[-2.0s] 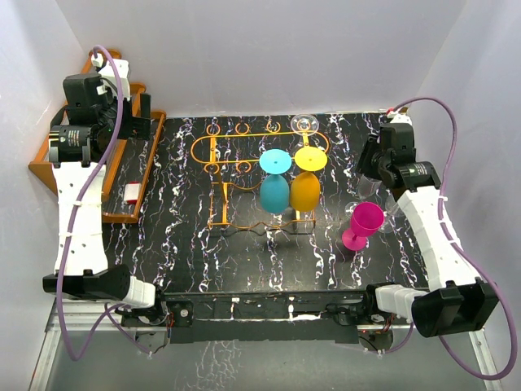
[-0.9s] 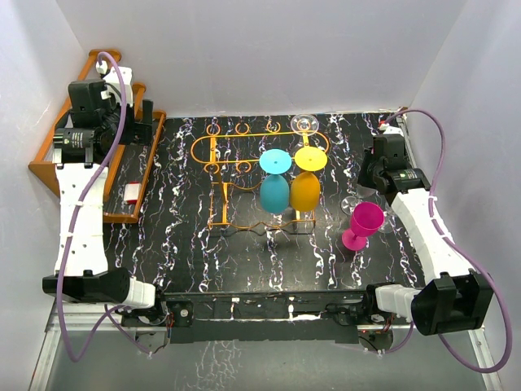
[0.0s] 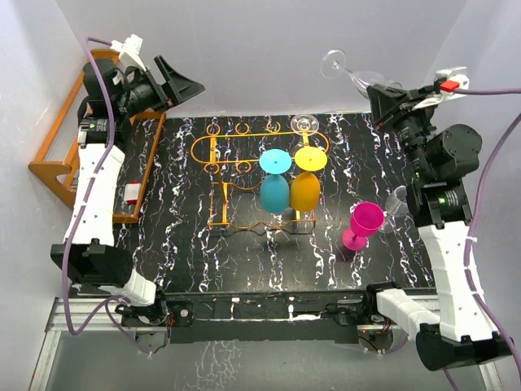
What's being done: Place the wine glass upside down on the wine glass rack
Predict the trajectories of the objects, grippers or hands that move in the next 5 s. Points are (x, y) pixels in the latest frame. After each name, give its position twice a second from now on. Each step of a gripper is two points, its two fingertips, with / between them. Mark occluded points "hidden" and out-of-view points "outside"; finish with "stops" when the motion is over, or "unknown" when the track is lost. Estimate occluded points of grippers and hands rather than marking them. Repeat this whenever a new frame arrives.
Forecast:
clear champagne flute: (364, 79) (343, 37) (266, 54) (267, 59) (257, 67) (239, 74) (239, 74) (233, 70) (223, 65) (186, 88) (195, 120)
robot's left gripper: (187, 94)/(204, 86) (229, 59)/(238, 49) (238, 48)/(245, 37) (237, 43)/(240, 33) (234, 41)/(234, 31) (236, 48)/(236, 43) (237, 50)/(237, 49) (234, 44)/(234, 43) (223, 40)/(225, 41) (184, 75)/(185, 76) (196, 108)/(197, 110)
robot's right gripper: (372, 85)/(376, 84) (349, 54)/(353, 52) (264, 94)/(269, 92) (265, 100)/(269, 99) (248, 110)/(252, 108) (233, 116)/(236, 114) (234, 115)/(238, 113) (223, 125)/(232, 119) (215, 174)/(247, 141) (267, 151)/(301, 117) (284, 161)/(316, 136)

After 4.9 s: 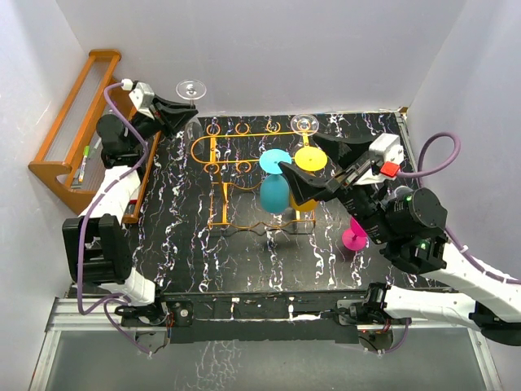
clear champagne flute: (194, 119) (198, 124) (207, 130) (212, 134) (213, 137) (214, 142) (215, 147) stops
robot's left gripper: (195, 107)/(196, 109) (199, 113)/(200, 115) (209, 121)/(210, 123) (214, 124)/(215, 126) (217, 126)/(218, 128) (217, 132)/(218, 134) (218, 139)/(218, 141) (216, 141)/(218, 146) (214, 140)/(217, 148) (207, 138)/(214, 151) (198, 148)/(209, 158)
robot's right gripper: (281, 160)/(313, 134) (293, 158)/(325, 137) (323, 160)/(357, 163) (318, 164)/(354, 169) (328, 163)/(363, 170) (325, 168)/(360, 174) (311, 168)/(346, 173) (317, 142)/(354, 149) (376, 97)/(406, 113) (380, 161)/(401, 171) (393, 173)/(407, 179)

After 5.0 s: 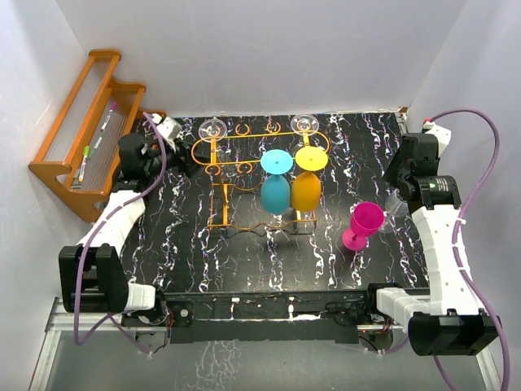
clear wine glass: (396, 207) (396, 207) (396, 207) (396, 207) (413, 145) (381, 63) (302, 27) (260, 44) (241, 55) (233, 64) (234, 66)
robot's left gripper: (198, 148)/(209, 158) (171, 166)/(187, 170) (169, 185)/(183, 187) (158, 178)/(172, 181) (134, 143)/(154, 147) (176, 85)/(188, 84) (207, 49)/(207, 45) (213, 49)/(211, 41) (231, 47)/(230, 40) (228, 37)/(227, 32) (229, 49)/(232, 45)
robot's right gripper: (394, 174)/(407, 180) (396, 181)/(409, 188) (391, 190)/(403, 197) (397, 190)/(399, 191) (417, 132)/(419, 133) (410, 38)/(413, 38) (316, 49)/(319, 46) (252, 77)/(255, 75) (232, 93)/(234, 91) (224, 106)/(226, 104) (226, 105)/(228, 103)

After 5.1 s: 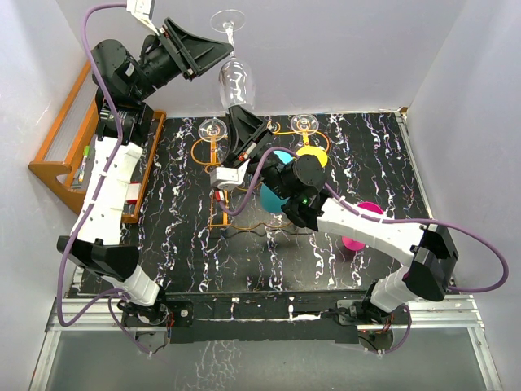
clear wine glass: (234, 65) (236, 65) (234, 67) (236, 71) (235, 78) (223, 77) (194, 147) (199, 175) (206, 190) (210, 190) (213, 187)
robot's left gripper: (229, 49)/(232, 45) (233, 50)/(236, 46) (234, 53)/(238, 50) (239, 51)/(239, 50) (239, 59)/(240, 60) (227, 52)/(228, 53) (199, 129)/(200, 130) (203, 174)/(204, 176) (207, 176)/(208, 177) (212, 177)/(213, 178) (213, 178)/(214, 178)
robot's right gripper: (226, 105)/(227, 104) (226, 105)/(227, 104) (224, 108)/(225, 106) (224, 110)/(225, 108) (216, 136)/(221, 125) (222, 153)/(237, 125) (252, 157)/(283, 117) (261, 151)/(294, 121) (263, 151)/(296, 123) (259, 155)/(292, 130) (282, 150)/(318, 130)

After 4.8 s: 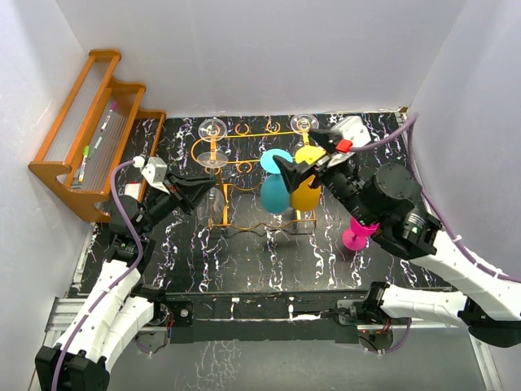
pink wine glass: (363, 225) (363, 225) (363, 225) hidden (363, 225) (365, 229) (366, 231) (366, 231) (367, 228) (392, 172) (391, 81)
robot's left gripper: (213, 178)/(214, 179) (212, 179)/(214, 181) (211, 179)/(214, 181) (203, 181)/(209, 184) (197, 180)/(204, 184) (188, 178)/(199, 183) (174, 189)/(187, 196) (146, 183)/(179, 196) (117, 170)/(158, 183) (134, 129)/(173, 148) (210, 108)/(226, 110)
robot's right gripper: (274, 154)/(308, 130) (294, 168)/(328, 155) (338, 189)/(360, 201) (353, 213)/(365, 220) (363, 199)/(374, 207) (349, 192)/(360, 199) (352, 189)/(364, 197) (361, 199)/(371, 205) (356, 210)/(364, 214) (379, 172)/(381, 173) (413, 61)/(414, 62)

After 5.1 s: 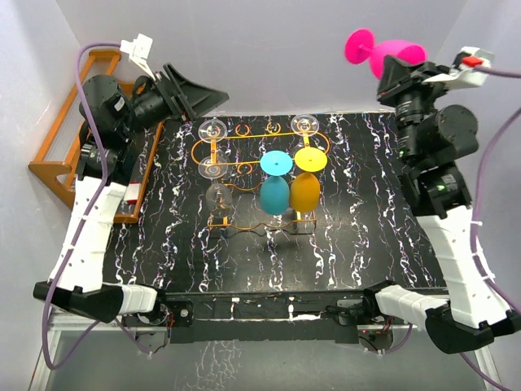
pink wine glass: (388, 55) (325, 32) (285, 51) (250, 70) (239, 83) (235, 86) (232, 89) (227, 88) (215, 132) (217, 184) (236, 204)
robot's left gripper: (215, 97)/(227, 94) (225, 81)/(228, 68) (226, 73)/(226, 61) (230, 73)/(231, 60) (233, 69)/(233, 60) (232, 68)/(232, 64) (231, 66)/(231, 65) (225, 57)/(225, 57) (209, 98)/(209, 99) (216, 168)/(217, 169) (240, 187)/(241, 188)
robot's right gripper: (389, 54)/(391, 55) (318, 60)/(320, 58) (251, 96)/(252, 95) (243, 110)/(244, 110) (237, 122)/(237, 122) (231, 126)/(231, 126) (228, 126)/(228, 126) (224, 142)/(222, 126) (235, 185)/(248, 162) (268, 118)/(316, 88) (278, 120)/(323, 98)

